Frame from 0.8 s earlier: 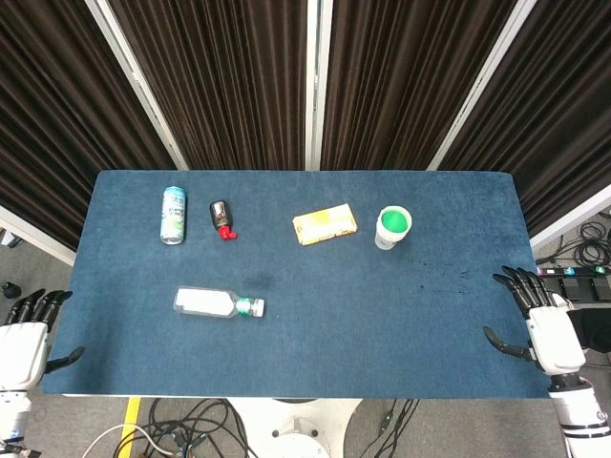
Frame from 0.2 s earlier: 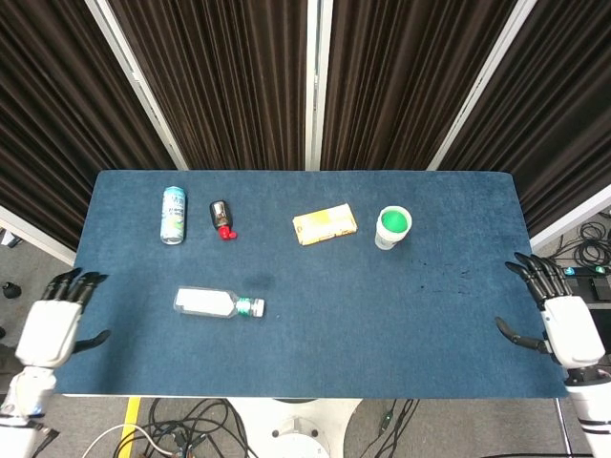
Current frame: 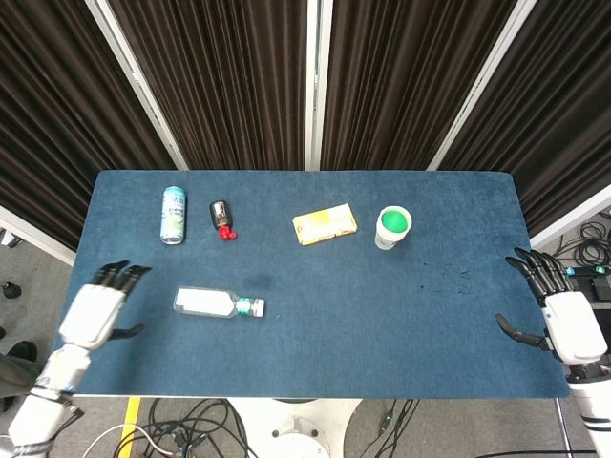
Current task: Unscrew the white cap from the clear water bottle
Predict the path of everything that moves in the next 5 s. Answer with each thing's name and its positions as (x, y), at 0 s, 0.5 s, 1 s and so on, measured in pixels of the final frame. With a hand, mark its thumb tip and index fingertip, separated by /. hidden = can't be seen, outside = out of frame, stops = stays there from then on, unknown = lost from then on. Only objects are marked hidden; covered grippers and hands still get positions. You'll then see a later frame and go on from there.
clear water bottle: (216, 302) (216, 302) (222, 299) (253, 294) (283, 293) (291, 294) (292, 294) (293, 294) stops
white bottle cap: (259, 307) (259, 307) (264, 300) (294, 288) (322, 285) (331, 287) (333, 288) (334, 289) (335, 292) (339, 293) (341, 291)
left robot hand: (143, 326)/(151, 268) (181, 322)/(190, 275) (210, 314)/(217, 281) (243, 309)/(244, 279) (274, 309)/(274, 277) (281, 312)/(283, 279) (284, 311)/(286, 279) stops
right robot hand: (495, 315)/(505, 259) (495, 317)/(505, 261) (494, 314)/(506, 257) (448, 310)/(451, 251) (388, 313)/(379, 256) (354, 318)/(343, 268) (343, 324)/(331, 274) (348, 323)/(335, 274) (348, 327)/(335, 278) (346, 333)/(331, 284) (345, 339)/(329, 290)

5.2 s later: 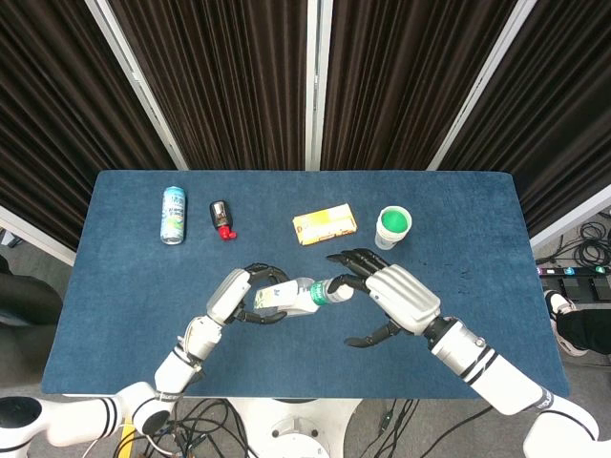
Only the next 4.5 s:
clear water bottle: (297, 297) (297, 297) (297, 297) (296, 295) (293, 294) (279, 294) (261, 297) (245, 302) stops
white bottle cap: (342, 290) (339, 290) (337, 288) (336, 285) (342, 281) (361, 276) (375, 284) (374, 302) (351, 313) (326, 330)
left robot hand: (287, 313)/(289, 281) (287, 314)/(289, 282) (287, 314)/(289, 281) (286, 312)/(287, 280) (283, 311)/(284, 280) (270, 310)/(272, 280) (251, 311)/(256, 279) (233, 313)/(243, 276) (195, 308)/(200, 263) (102, 312)/(92, 264)
right robot hand: (345, 342)/(328, 292) (343, 325)/(327, 279) (343, 303)/(329, 265) (337, 298)/(330, 273) (342, 295)/(335, 270) (360, 289)/(355, 265) (374, 296)/(368, 274) (374, 313)/(368, 292) (367, 317)/(352, 291) (435, 303)/(433, 249)

